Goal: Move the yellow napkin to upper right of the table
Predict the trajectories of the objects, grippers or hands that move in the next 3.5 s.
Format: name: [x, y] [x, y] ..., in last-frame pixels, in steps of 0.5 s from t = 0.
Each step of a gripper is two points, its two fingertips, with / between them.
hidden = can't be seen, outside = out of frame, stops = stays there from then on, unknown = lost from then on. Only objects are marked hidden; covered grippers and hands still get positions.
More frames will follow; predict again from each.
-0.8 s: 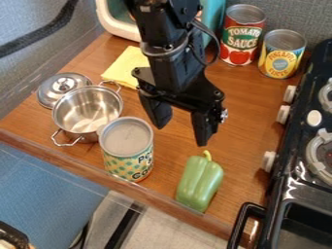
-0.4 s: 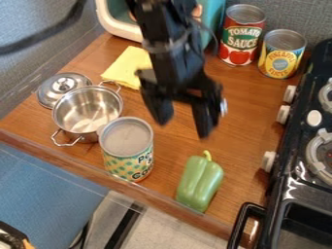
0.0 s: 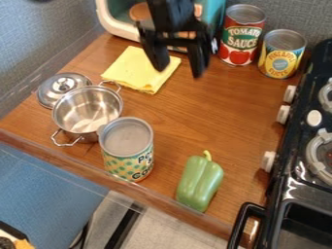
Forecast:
yellow napkin: [141, 69] [141, 69] [141, 69] [143, 70] [172, 77] [211, 88] [224, 90] [225, 90]
black robot gripper: [160, 71]/[197, 77] [141, 65]/[175, 71] [122, 60]/[152, 65] [124, 69]/[153, 74] [153, 75]/[183, 81] [191, 84]/[224, 88] [204, 85]/[238, 87] [203, 77]/[238, 82]

